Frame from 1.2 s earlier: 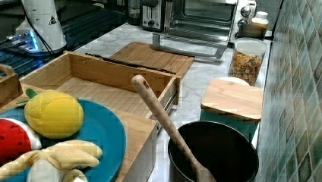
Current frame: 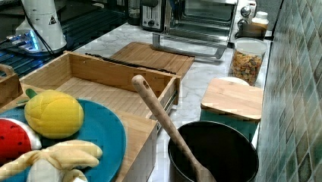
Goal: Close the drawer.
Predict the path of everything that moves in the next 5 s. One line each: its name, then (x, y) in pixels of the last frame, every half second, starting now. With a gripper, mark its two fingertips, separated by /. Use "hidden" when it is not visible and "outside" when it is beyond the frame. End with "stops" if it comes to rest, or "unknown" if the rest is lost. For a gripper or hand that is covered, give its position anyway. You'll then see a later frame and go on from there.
wooden drawer with black handle: (105, 89) (105, 89) (105, 89) (105, 89) (105, 89) (105, 89) (101, 92) (91, 101) (79, 112) (64, 126) (61, 129)
black robot gripper: outside outside (153, 47)/(155, 45) (146, 56)/(148, 54) (139, 64)/(141, 63) (138, 67)/(141, 65) (136, 72)/(138, 71) (130, 81)/(133, 80) (121, 92)/(124, 90) (106, 104)/(110, 103) (104, 107)/(108, 105)

